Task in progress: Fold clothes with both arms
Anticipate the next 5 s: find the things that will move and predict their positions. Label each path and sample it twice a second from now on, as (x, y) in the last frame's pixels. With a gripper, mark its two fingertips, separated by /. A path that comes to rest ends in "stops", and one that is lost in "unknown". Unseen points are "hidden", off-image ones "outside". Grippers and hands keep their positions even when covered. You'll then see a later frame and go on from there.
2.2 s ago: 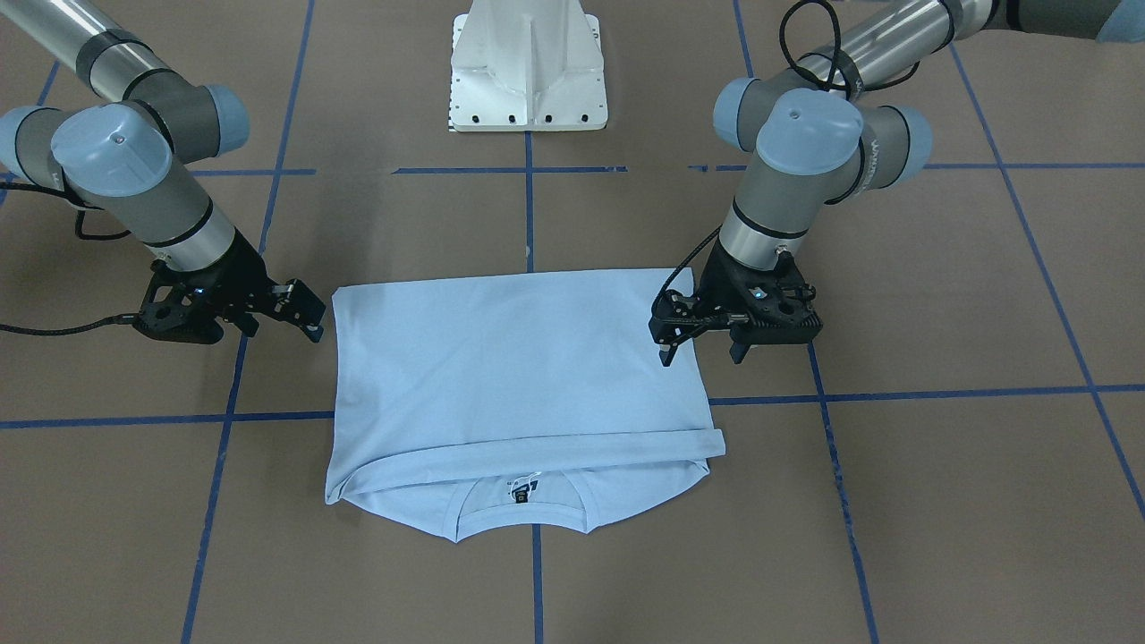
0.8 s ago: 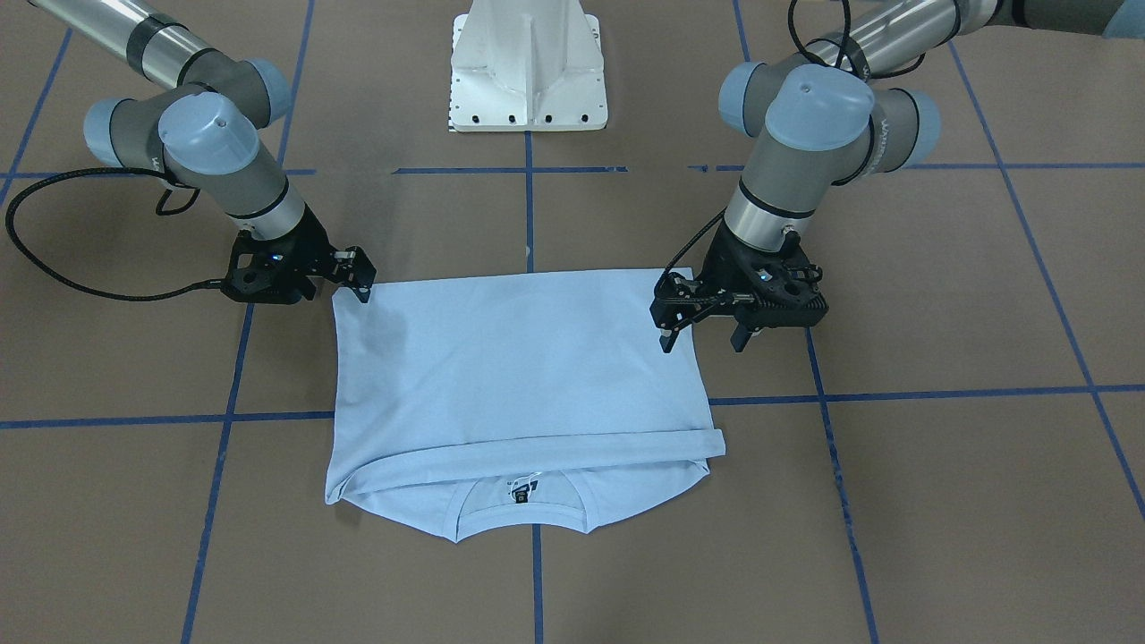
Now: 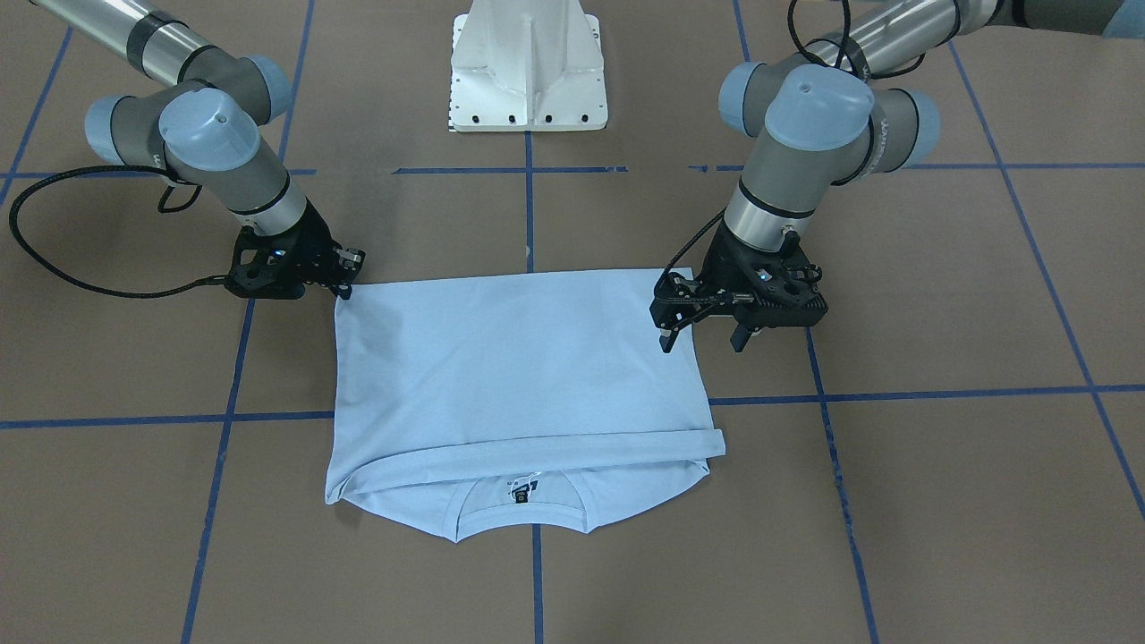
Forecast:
light blue T-shirt: (521, 394) (495, 338) (469, 283) (463, 270) stops
robot's left gripper: (731, 348)/(666, 348) (733, 346)/(667, 346) (736, 345)/(671, 345) (736, 343)/(671, 343) (705, 314)/(645, 318) (674, 263)/(623, 279) (676, 252)/(630, 272) (679, 253)/(638, 271) (675, 253)/(638, 270) (671, 252)/(637, 268) (664, 256)/(643, 266)
robot's right gripper: (346, 288)/(345, 288) (362, 200)/(361, 200) (390, 119)/(389, 119) (404, 84)/(383, 88) (411, 115)/(360, 125) (394, 149)/(340, 158) stops

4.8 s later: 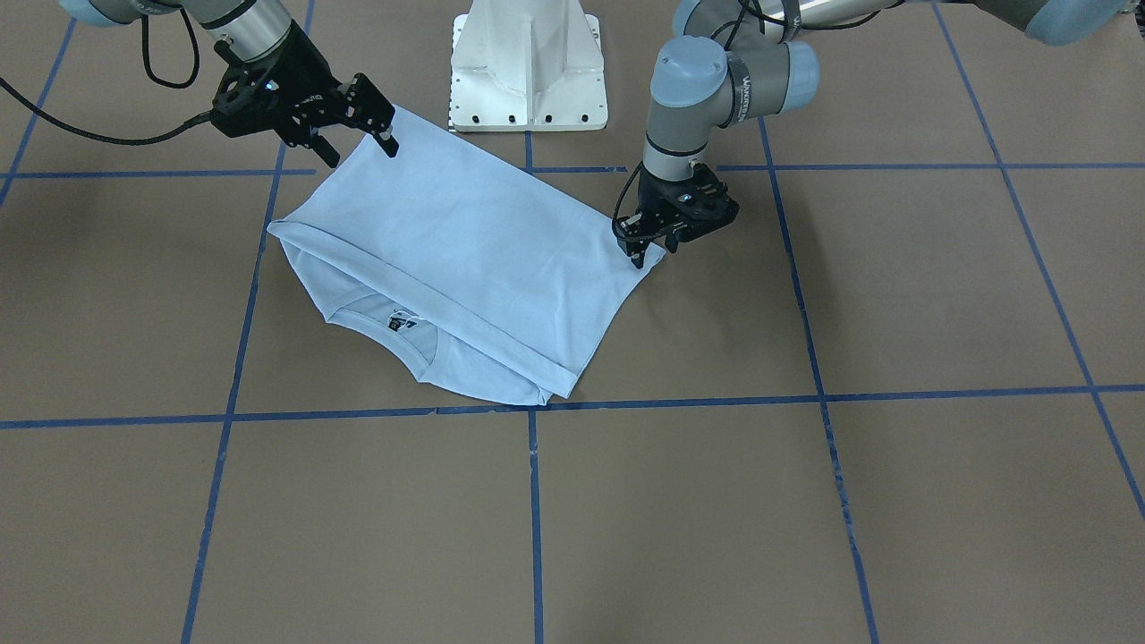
light blue T-shirt: (462, 268) (462, 268) (482, 279) (505, 291) (543, 342) (548, 364) (547, 378) stops
robot's left gripper: (668, 253)/(638, 267) (659, 259)/(649, 264) (654, 265)/(653, 266) (705, 341)/(704, 342) (714, 459)/(713, 460) (661, 527)/(659, 527) (704, 544)/(659, 552) (748, 502)/(676, 501) (768, 436)/(698, 422) (773, 428)/(704, 415) (770, 426)/(701, 413)
robot's right gripper: (394, 155)/(340, 165) (393, 156)/(339, 165) (391, 158)/(337, 167) (388, 160)/(333, 170) (380, 172)/(326, 180) (380, 183)/(325, 190) (380, 194)/(325, 199) (424, 217)/(362, 218) (476, 244)/(414, 245) (490, 236)/(431, 239) (494, 230)/(437, 235)

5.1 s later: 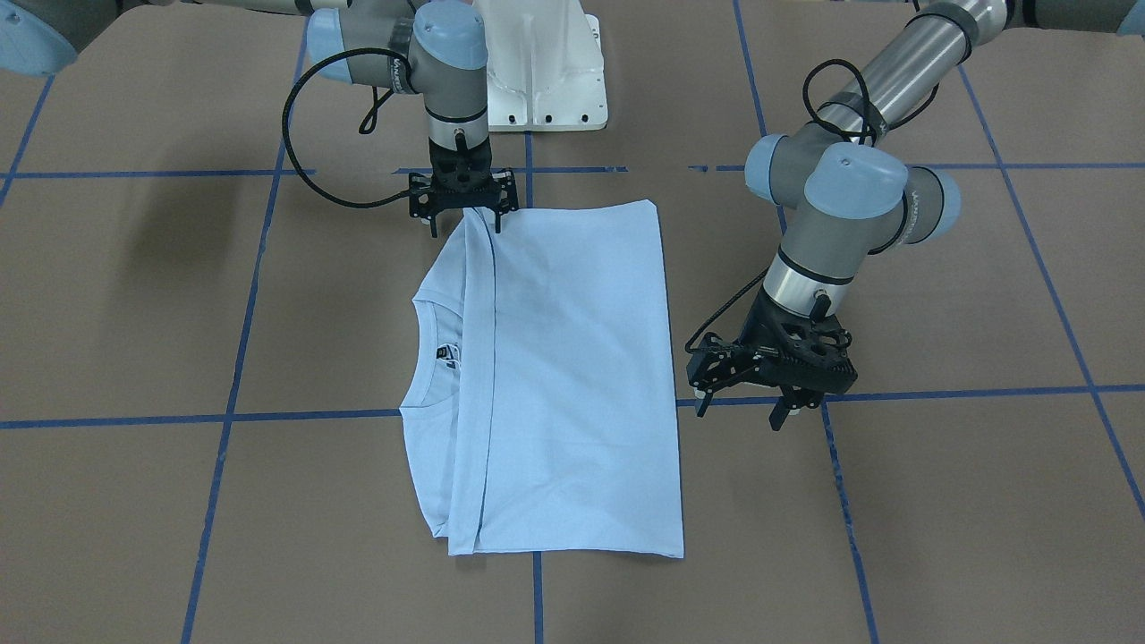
robot's left gripper: (769, 426)/(700, 413) (763, 425)/(695, 411) (756, 423)/(688, 409) (745, 419)/(678, 403) (745, 419)/(678, 403) (747, 419)/(680, 403) (748, 418)/(681, 403) (748, 419)/(680, 403) (746, 419)/(679, 403) (742, 418)/(674, 402) (726, 409)/(660, 393)
robot's right gripper: (493, 230)/(436, 234) (482, 231)/(424, 235) (466, 239)/(408, 242) (426, 235)/(366, 239) (451, 241)/(389, 247) (485, 260)/(425, 265) (486, 249)/(427, 254) (481, 257)/(422, 261) (479, 260)/(420, 263) (471, 264)/(411, 266) (433, 272)/(372, 273)

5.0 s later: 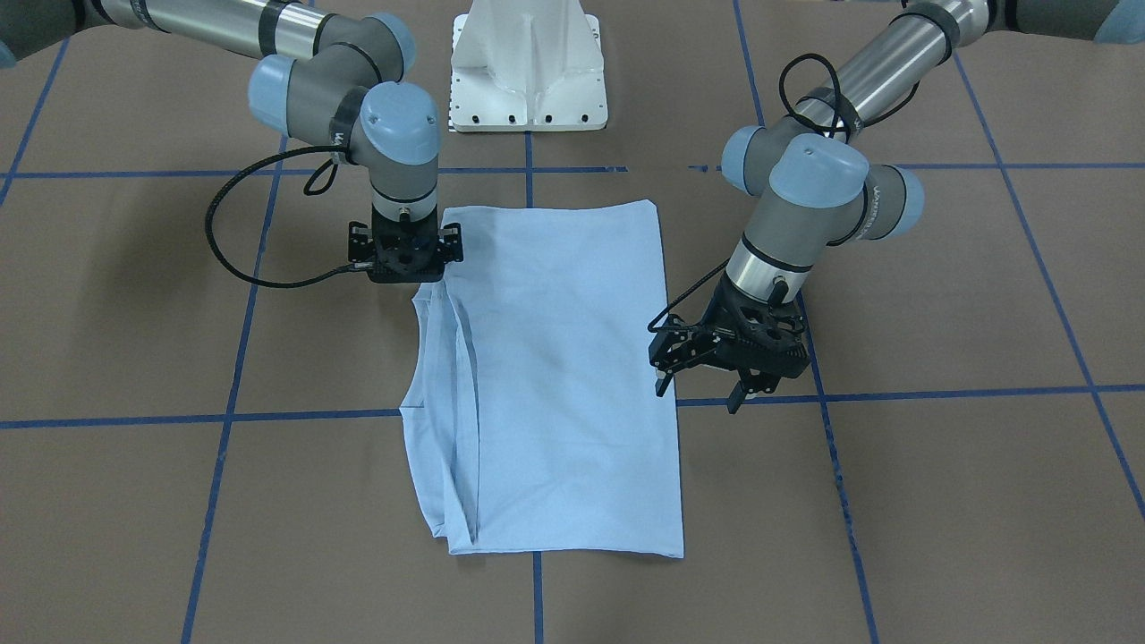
robot's left gripper: (727, 410)/(661, 394) (721, 406)/(656, 390) (721, 406)/(656, 390) (723, 406)/(658, 390) (722, 406)/(657, 390) (722, 406)/(656, 390) (720, 406)/(655, 390) (717, 406)/(652, 390) (716, 405)/(651, 389) (715, 404)/(650, 387) (691, 346)/(632, 339)
robot's right gripper: (437, 271)/(377, 272) (419, 279)/(355, 279) (462, 333)/(396, 332) (480, 361)/(415, 359) (478, 361)/(415, 358) (475, 357)/(413, 355) (468, 360)/(405, 359) (447, 371)/(383, 371) (419, 389)/(351, 390) (423, 399)/(352, 402) (420, 341)/(347, 346)

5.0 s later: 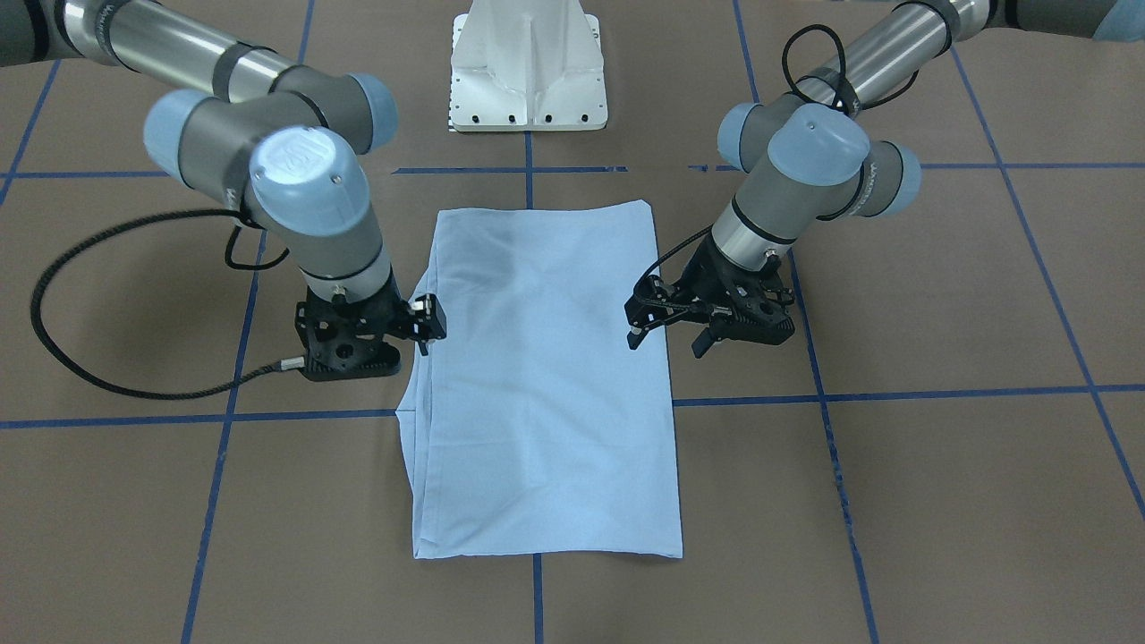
robot's left gripper: (693, 354)/(633, 346) (683, 264)/(632, 271) (662, 219)/(617, 235) (658, 213)/(617, 229) (659, 214)/(622, 229) (653, 216)/(625, 228) (649, 219)/(630, 227) (650, 220)/(632, 227) (648, 216)/(630, 224) (640, 218)/(634, 221) (634, 206)/(633, 206)
robot's right gripper: (423, 352)/(350, 358) (416, 246)/(347, 250) (442, 218)/(377, 220) stops

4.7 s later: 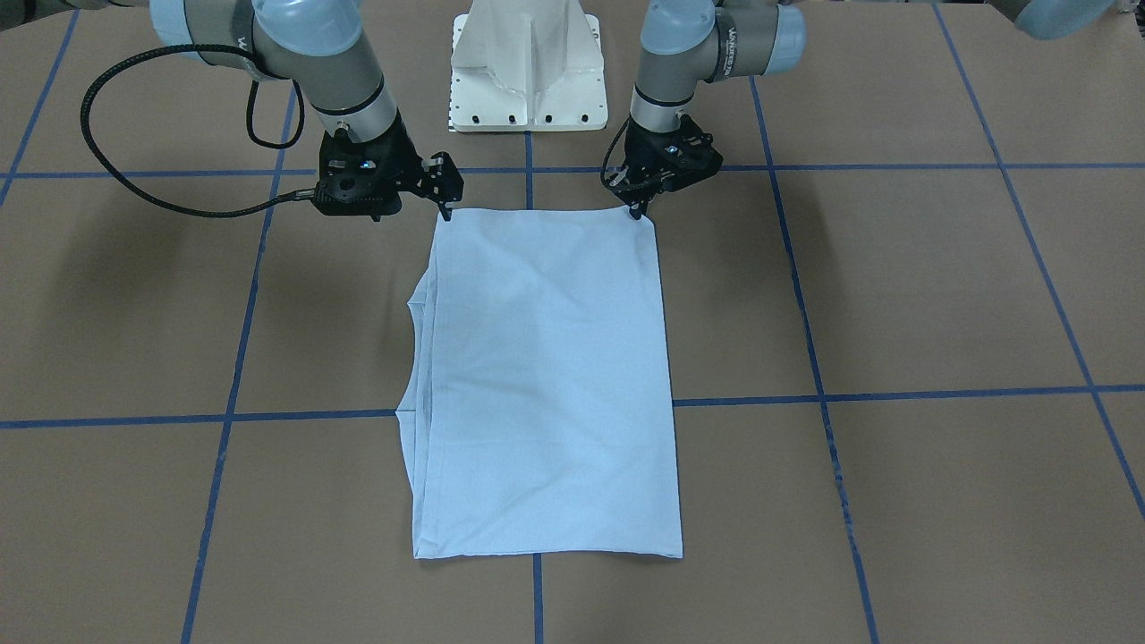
robot's left gripper: (636, 218)/(635, 218) (633, 201)/(632, 201) (632, 198)/(631, 198) stops
robot's right gripper: (446, 216)/(382, 217) (452, 214)/(389, 210) (480, 200)/(429, 183) (477, 212)/(437, 188) (467, 231)/(429, 204) (465, 235)/(427, 207) (469, 238)/(431, 209) (469, 235)/(430, 205) (469, 232)/(430, 202) (465, 232)/(437, 210) (456, 233)/(446, 226)

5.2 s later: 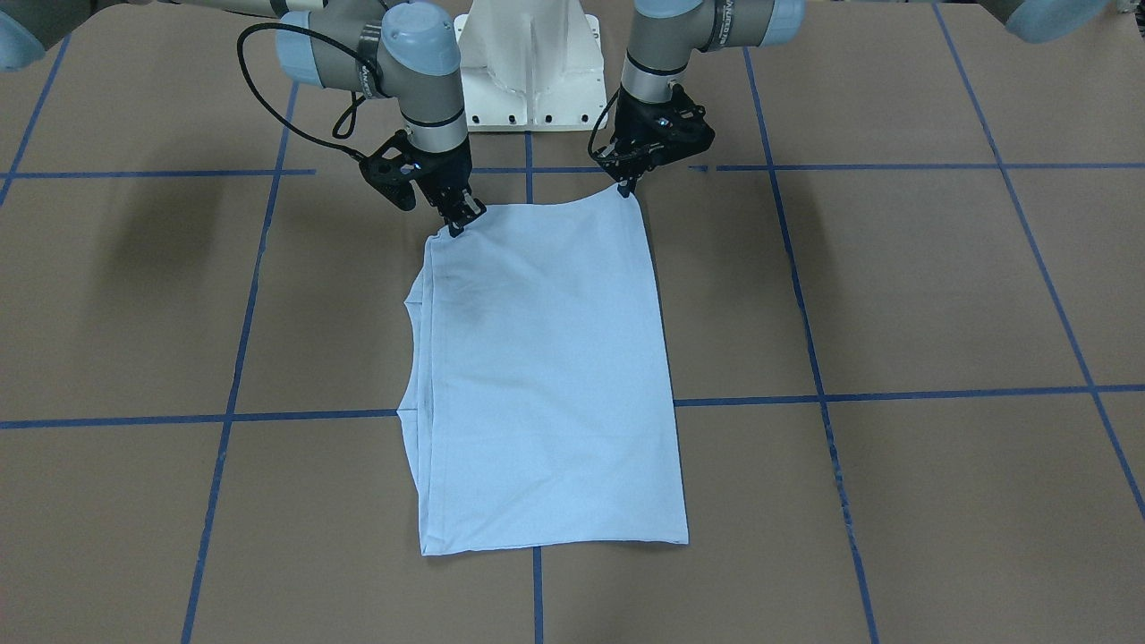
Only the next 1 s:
light blue T-shirt: (544, 374) (541, 360) (538, 346)
robot's right gripper: (459, 236)/(452, 230) (459, 236)/(458, 235) (464, 205)/(463, 204)

